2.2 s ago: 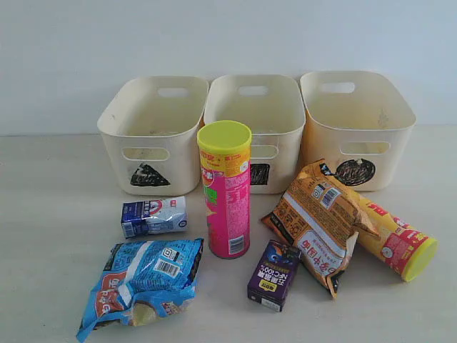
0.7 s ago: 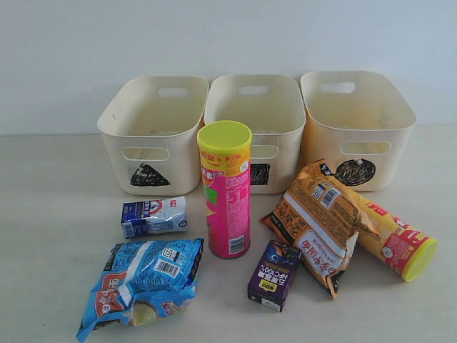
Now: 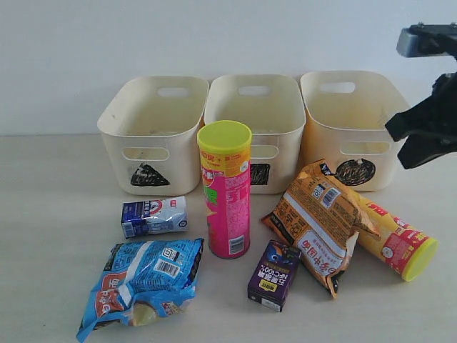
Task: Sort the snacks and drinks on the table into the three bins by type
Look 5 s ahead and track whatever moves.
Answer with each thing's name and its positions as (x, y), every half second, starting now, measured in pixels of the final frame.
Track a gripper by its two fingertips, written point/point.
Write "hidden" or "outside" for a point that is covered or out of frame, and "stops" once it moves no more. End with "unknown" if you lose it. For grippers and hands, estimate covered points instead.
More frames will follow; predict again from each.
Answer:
orange chip bag: (320, 223) (320, 223) (320, 223) (315, 231) (313, 233) (316, 216) (338, 137) (368, 58) (375, 67) (371, 93) (367, 119)
yellow chip can: (376, 228) (376, 228) (376, 228) (377, 219) (377, 215) (375, 216) (368, 224) (363, 232) (362, 234) (364, 230) (366, 226)
purple juice carton: (274, 276) (274, 276) (274, 276) (267, 281) (265, 283) stops
robot's right gripper: (403, 161)/(403, 161) (337, 199)/(374, 191) (304, 221)/(348, 208) (297, 234)/(340, 222) (298, 239)/(335, 230) (311, 208)/(330, 201) (326, 149)/(347, 141) (377, 18)/(403, 6) (368, 69)/(390, 61) (361, 69)/(402, 54) (417, 38)/(418, 38)

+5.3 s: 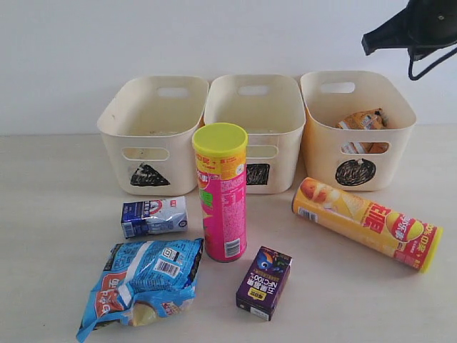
yellow chip can: (367, 224) (368, 222) (368, 221) (368, 222) (368, 222) (368, 222) (368, 209) (366, 178) (311, 54) (226, 36) (174, 51)
robot's right gripper: (414, 55)/(415, 55) (414, 90)/(414, 90) (394, 140)/(394, 140) (359, 200)/(399, 177) (341, 212)/(375, 187) (336, 222)/(366, 196) (335, 233)/(365, 207) (337, 187)/(364, 165) (277, 52)/(314, 45) (189, 16)/(231, 6) (149, 41)/(188, 37)

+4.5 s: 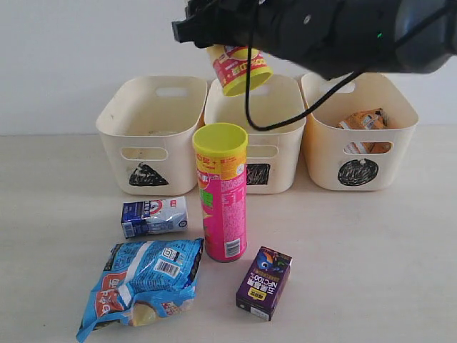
yellow chip can: (226, 36) (174, 51) (164, 49) (157, 51) (160, 92) (157, 124) (161, 135) (167, 142) stops
robot's right gripper: (189, 16)/(231, 6) (149, 41)/(188, 37) (139, 37)/(178, 32) (136, 50)/(174, 42) (129, 54)/(178, 43) (142, 50)/(162, 46) (165, 64)/(166, 64) (270, 79)/(270, 79) (394, 132)/(394, 132) outside outside

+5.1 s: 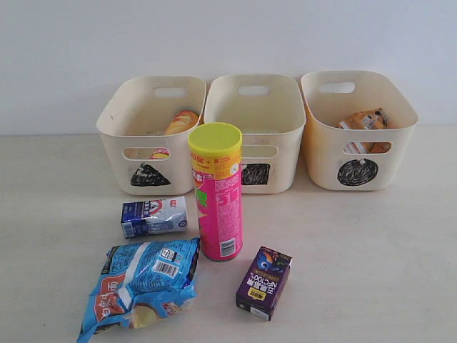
pink chip can: (218, 191) (218, 191) (218, 191) (218, 191) (218, 191) (218, 191) (218, 191) (219, 166) (212, 124) (176, 78) (140, 33)
robot's left gripper: outside outside outside (134, 190)/(150, 210) (158, 180)/(192, 226) (176, 169)/(209, 206) (199, 164)/(232, 197) (213, 176)/(237, 199) (205, 96)/(234, 118) outside/(167, 3) (123, 17)/(159, 23)

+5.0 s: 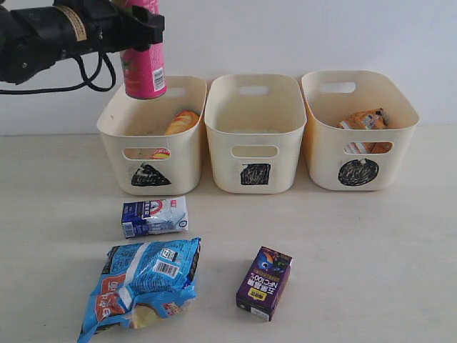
pink chip can: (140, 33) (138, 70) (135, 108) (134, 124) stops
purple juice carton: (264, 284) (264, 284) (264, 284) (264, 284) (264, 284) (264, 284) (264, 284) (263, 279) (260, 269) (270, 149) (276, 88)
robot's left gripper: (123, 17)/(159, 23) (123, 67)/(165, 75) (75, 30)/(111, 36) (76, 66)/(78, 67) (67, 90)/(69, 91) (149, 227)/(151, 229) (251, 257)/(285, 289) (246, 253)/(293, 277) (255, 271)/(281, 287) (263, 147)/(290, 162) (273, 54)/(300, 62)

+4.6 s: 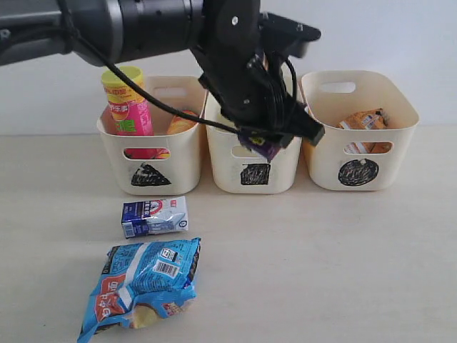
purple juice carton: (270, 129) (277, 82) (277, 80) (273, 125) (271, 156) stops
blue and white milk carton: (155, 217) (155, 217) (155, 217) (155, 217) (155, 217) (155, 217) (155, 217) (155, 217) (155, 217) (165, 204) (194, 163)
robot's left gripper: (262, 129)/(289, 144) (272, 54)/(298, 62) (268, 90)/(291, 98) (253, 76)/(297, 90) (243, 66)/(246, 66) (241, 88)/(244, 90) (142, 176)/(144, 178) (112, 191)/(112, 194) (134, 178)/(137, 203) (154, 194)/(153, 236) (147, 208)/(146, 234)

